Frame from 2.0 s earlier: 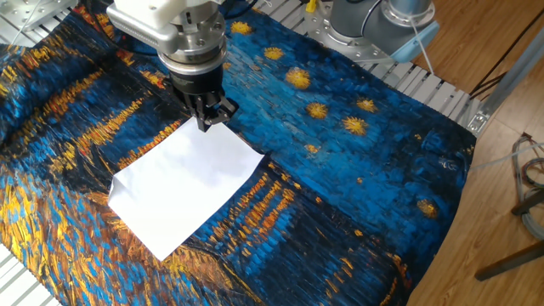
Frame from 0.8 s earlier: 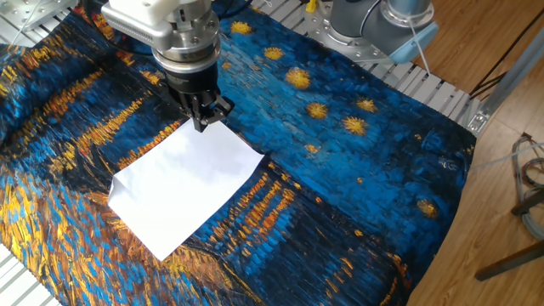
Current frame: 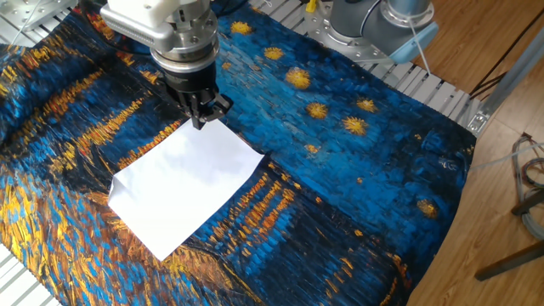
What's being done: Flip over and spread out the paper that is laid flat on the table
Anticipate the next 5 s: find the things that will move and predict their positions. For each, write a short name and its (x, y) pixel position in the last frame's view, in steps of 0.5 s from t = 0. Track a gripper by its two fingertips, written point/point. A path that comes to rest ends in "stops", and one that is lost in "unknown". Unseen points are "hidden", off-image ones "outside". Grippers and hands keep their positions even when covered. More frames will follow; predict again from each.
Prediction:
gripper: (200, 123)/(200, 122) (200, 125)/(200, 125) (198, 127)/(198, 126) (185, 124)/(185, 124) (143, 122)/(143, 122) (117, 129)/(117, 129) (116, 131)/(115, 131) (116, 135)/(116, 135) (111, 151)/(105, 148) (103, 168)/(88, 163) (103, 176)/(79, 170)

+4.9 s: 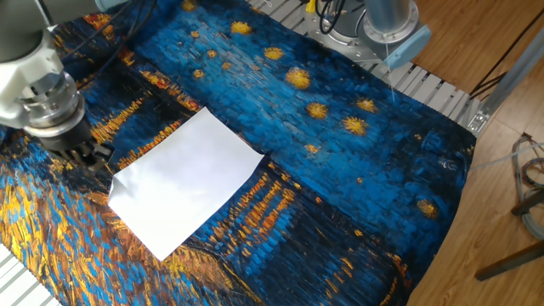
gripper: (103, 174)/(80, 168) (104, 182)/(79, 177) (107, 188)/(81, 182) (109, 188)/(84, 182) (115, 182)/(92, 175) (119, 189)/(95, 183) (120, 191)/(97, 185) (120, 189)/(98, 184) stops

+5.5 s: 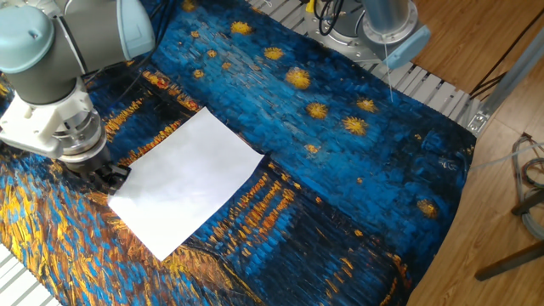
white paper sheet: (182, 181) (181, 181) (178, 182) (176, 182) (172, 181) (165, 178) (159, 174) (158, 170) (159, 166) (158, 167) (146, 181)
gripper: (114, 192)/(99, 187) (108, 191)/(103, 190) (105, 192)/(104, 192) (102, 189)/(102, 189) (95, 182)/(95, 182) (87, 170)/(87, 170) (85, 160)/(84, 159) (85, 150)/(85, 150) (89, 143)/(89, 142) (90, 145)/(89, 145) (76, 162)/(75, 161)

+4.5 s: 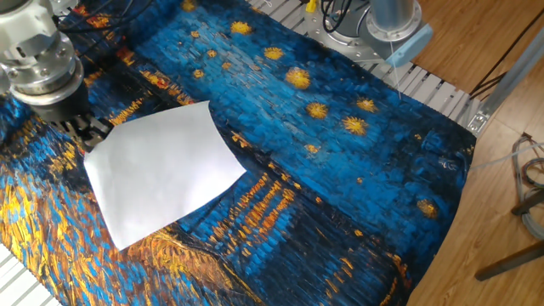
white paper sheet: (158, 167) (146, 181) (140, 181) (121, 162) (107, 132) (113, 124) (121, 124) (124, 123) (126, 122) (129, 122) (132, 123)
gripper: (90, 144)/(89, 144) (77, 160)/(76, 160) (73, 164)/(73, 164) (61, 128)/(60, 128) (61, 90)/(60, 90) (66, 87)/(66, 87) (71, 86)/(70, 86) (78, 84)/(77, 83) (81, 82)/(81, 82) (82, 80)/(82, 80) (86, 78)/(86, 78)

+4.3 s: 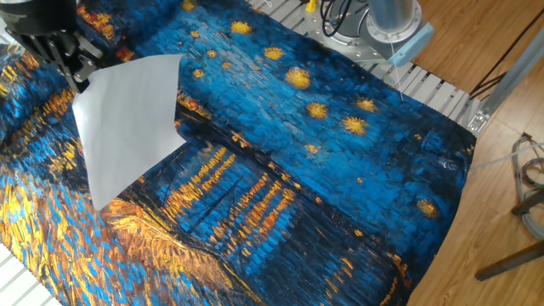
white paper sheet: (128, 122) (131, 122) (134, 123) (137, 124) (133, 121) (128, 118) (123, 115) (107, 109) (94, 113) (102, 136) (118, 136)
gripper: (82, 81)/(81, 81) (84, 79)/(83, 79) (92, 82)/(92, 81) (93, 83)/(92, 83) (85, 74)/(84, 74) (85, 75)/(85, 75) (76, 72)/(75, 72) (59, 65)/(58, 65) (49, 66)/(49, 66) (64, 92)/(63, 92) (71, 93)/(70, 93)

